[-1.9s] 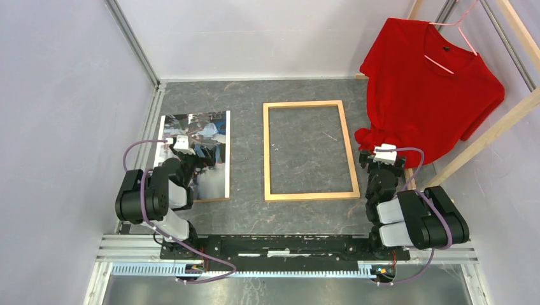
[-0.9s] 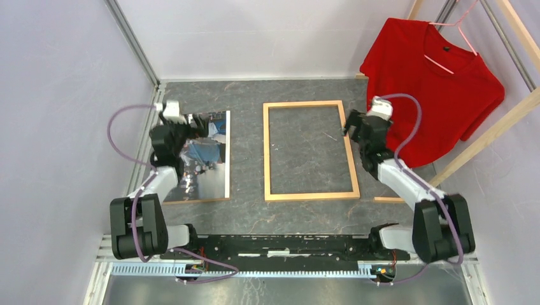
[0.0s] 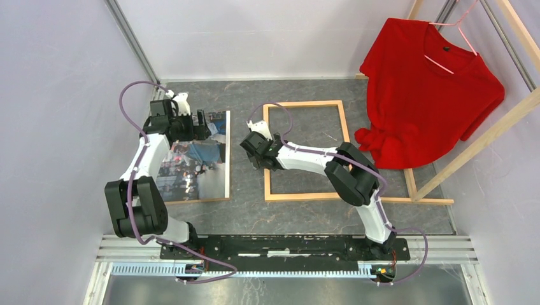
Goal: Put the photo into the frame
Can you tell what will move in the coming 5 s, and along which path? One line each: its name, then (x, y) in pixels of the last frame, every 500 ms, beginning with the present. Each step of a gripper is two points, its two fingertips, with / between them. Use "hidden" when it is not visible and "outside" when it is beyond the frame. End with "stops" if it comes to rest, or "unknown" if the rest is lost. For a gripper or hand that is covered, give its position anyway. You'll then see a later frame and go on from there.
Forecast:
wooden picture frame: (307, 149) (305, 149) (286, 138) (260, 137) (241, 137) (247, 132) (260, 122) (267, 119) (278, 117) (295, 118) (291, 136)
robot's left gripper: (190, 133)/(210, 133) (192, 142)/(211, 142) (194, 147)/(213, 146) (194, 139)/(213, 140) (194, 127)/(213, 127) (207, 112)/(227, 113) (215, 110)/(235, 111) (215, 111)/(235, 112) (215, 112)/(235, 113) (213, 128)/(233, 131) (218, 137)/(237, 146)
robot's right gripper: (260, 161)/(279, 154) (263, 160)/(268, 159) (248, 147)/(251, 147) (223, 128)/(226, 129) (218, 128)/(221, 132) (224, 121)/(240, 125) (247, 106)/(258, 106) (262, 101)/(277, 99) (281, 97)/(287, 96) (309, 99)/(315, 100) (318, 122)/(324, 123)

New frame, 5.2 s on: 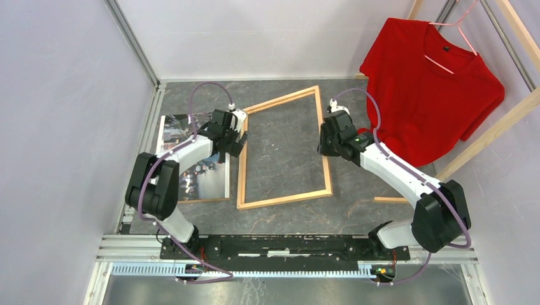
wooden picture frame: (282, 148) (284, 152) (285, 157) (289, 157) (292, 157) stops
robot's left gripper: (218, 139)/(237, 149) (217, 140)/(235, 150) (220, 140)/(238, 151) (224, 139)/(241, 150) (227, 131)/(245, 143) (150, 132)/(173, 135) (122, 164)/(147, 166) (110, 173)/(134, 179) (121, 181)/(144, 187) (124, 179)/(147, 185) (130, 176)/(152, 182)
robot's right gripper: (319, 148)/(325, 149) (325, 159)/(330, 159) (323, 159)/(331, 158) (322, 160)/(339, 160) (309, 156)/(329, 155) (224, 156)/(240, 150) (224, 180)/(239, 174) (225, 184)/(240, 179) (225, 195)/(239, 191) stops

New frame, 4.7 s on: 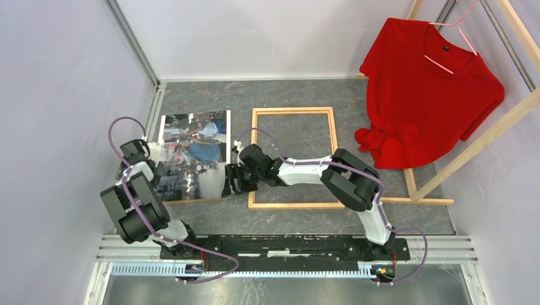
robot's left gripper: (126, 179)/(149, 184) (134, 173)/(156, 179) (139, 171)/(160, 177) stops
robot's right gripper: (223, 195)/(236, 193) (224, 191)/(237, 189) (226, 189)/(238, 187) (224, 188)/(235, 187) (227, 186)/(240, 185) (227, 191)/(239, 189) (224, 190)/(236, 189) (220, 190)/(230, 190) (216, 188)/(225, 190) (216, 188)/(225, 191) (221, 195)/(231, 198)

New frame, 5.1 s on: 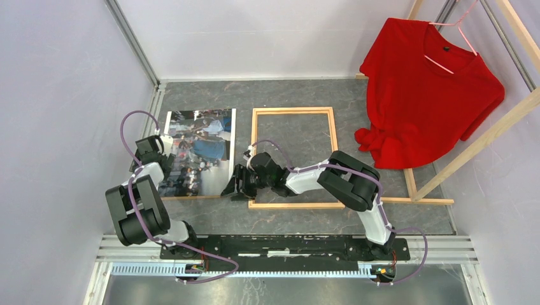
clear plastic sheet: (198, 152) (198, 152) (198, 152) (198, 152) (199, 151) (246, 141) (274, 150) (280, 152) stops
robot's left gripper: (139, 169)/(159, 174) (139, 169)/(159, 174) (139, 169)/(159, 175) (139, 169)/(159, 175) (141, 169)/(162, 175) (148, 156)/(170, 164) (196, 149)/(213, 162) (203, 150)/(219, 163) (205, 145)/(221, 159) (210, 142)/(225, 155) (217, 139)/(232, 153)
robot's right gripper: (222, 196)/(232, 199) (223, 197)/(233, 200) (217, 199)/(228, 202) (213, 192)/(223, 195) (218, 186)/(218, 186) (251, 162)/(251, 162) (304, 187)/(304, 187) (305, 179)/(321, 183) (301, 164)/(317, 169) (301, 166)/(316, 172) (298, 170)/(311, 177)

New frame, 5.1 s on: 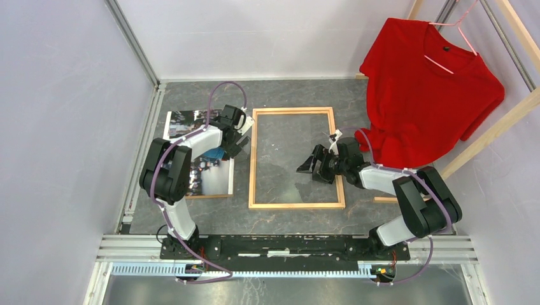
wooden picture frame: (294, 157) (294, 157) (294, 157) (294, 157) (294, 157) (286, 160) (277, 163) stops
clear plastic sheet: (282, 153) (284, 153) (286, 154) (290, 155) (293, 156) (286, 159) (278, 161) (275, 157) (268, 146) (262, 143) (271, 158)
robot's left gripper: (217, 139)/(232, 153) (217, 139)/(232, 153) (217, 139)/(232, 153) (229, 137)/(245, 149) (242, 138)/(257, 148) (242, 144)/(251, 150) (227, 147)/(240, 155) (218, 134)/(235, 142) (191, 135)/(208, 139) stops
robot's right gripper: (297, 170)/(310, 178) (295, 166)/(303, 175) (295, 162)/(298, 164) (315, 153)/(315, 153) (326, 160)/(326, 160) (317, 165)/(317, 165) (309, 167)/(309, 167) (303, 158)/(303, 158) (289, 133)/(289, 133) (276, 131)/(276, 131) (284, 157)/(284, 157)

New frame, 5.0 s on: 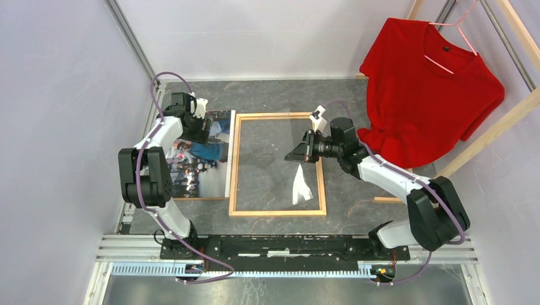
robot's left gripper: (190, 139)/(207, 142) (191, 141)/(208, 145) (193, 142)/(209, 146) (197, 143)/(213, 147) (197, 144)/(213, 148) (197, 144)/(213, 148) (203, 147)/(219, 152) (209, 148)/(224, 154) (213, 146)/(228, 152) stops
robot's right gripper: (285, 158)/(285, 158) (298, 161)/(298, 161) (302, 166)/(302, 166) (304, 166)/(304, 166) (305, 166)/(305, 166) (306, 168)/(306, 168) (305, 165)/(305, 165) (303, 161)/(303, 161) (302, 159)/(302, 159) (301, 160)/(301, 160) (296, 161)/(312, 163)

